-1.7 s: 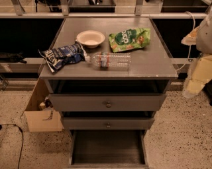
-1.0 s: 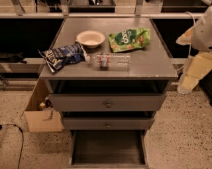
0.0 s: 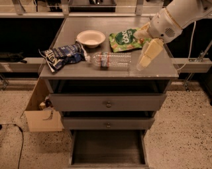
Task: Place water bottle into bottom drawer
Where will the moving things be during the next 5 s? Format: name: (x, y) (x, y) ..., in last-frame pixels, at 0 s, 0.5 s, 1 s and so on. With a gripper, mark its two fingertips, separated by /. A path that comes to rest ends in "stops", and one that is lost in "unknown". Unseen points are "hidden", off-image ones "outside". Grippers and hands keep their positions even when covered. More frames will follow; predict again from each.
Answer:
white gripper with yellow fingers: (139, 68)/(134, 35) (135, 67)/(134, 34) (132, 66)/(134, 34) (126, 64)/(132, 33) (120, 63)/(128, 33) (115, 67)/(123, 39) (113, 67)/(119, 45) (113, 64)/(116, 50) (113, 62)/(114, 52) (113, 61)/(114, 52) (114, 60)/(116, 51)

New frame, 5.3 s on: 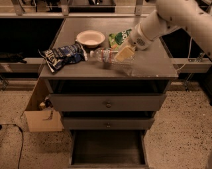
clear plastic water bottle: (114, 56) (127, 51) (146, 58) (145, 70) (144, 82) (142, 92) (135, 100) (125, 107) (120, 117) (117, 127) (113, 135)
white gripper with yellow fingers: (116, 59)/(118, 50) (130, 54)/(131, 44) (149, 61)/(151, 49) (149, 74)/(152, 62) (149, 86)/(152, 74) (146, 96)/(150, 85) (139, 104)/(143, 93) (128, 111)/(133, 101) (122, 120)/(128, 112) (119, 131)/(124, 123) (114, 138)/(120, 131)

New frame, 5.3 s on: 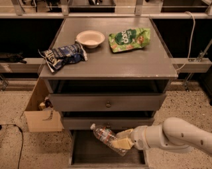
clear plastic water bottle: (110, 140) (110, 145) (113, 145) (112, 143) (112, 142) (112, 141) (111, 142) (114, 149) (115, 152) stops
white gripper with yellow fingers: (111, 143)/(117, 136) (111, 148)/(117, 141) (113, 148)/(118, 141) (113, 146)/(118, 139) (113, 144)/(117, 138) (112, 143)/(117, 137) (110, 144)/(115, 138) (113, 152)/(117, 145) (114, 154)/(118, 147) stops

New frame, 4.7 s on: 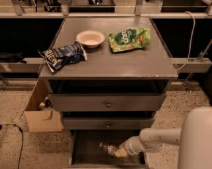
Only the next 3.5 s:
white gripper with yellow fingers: (115, 154)/(119, 147) (115, 153)/(119, 146) (115, 153)/(119, 146) (114, 153)/(118, 146) (113, 154)/(117, 148) (113, 154)/(117, 148) (113, 154)/(117, 148) (111, 159)/(120, 145)

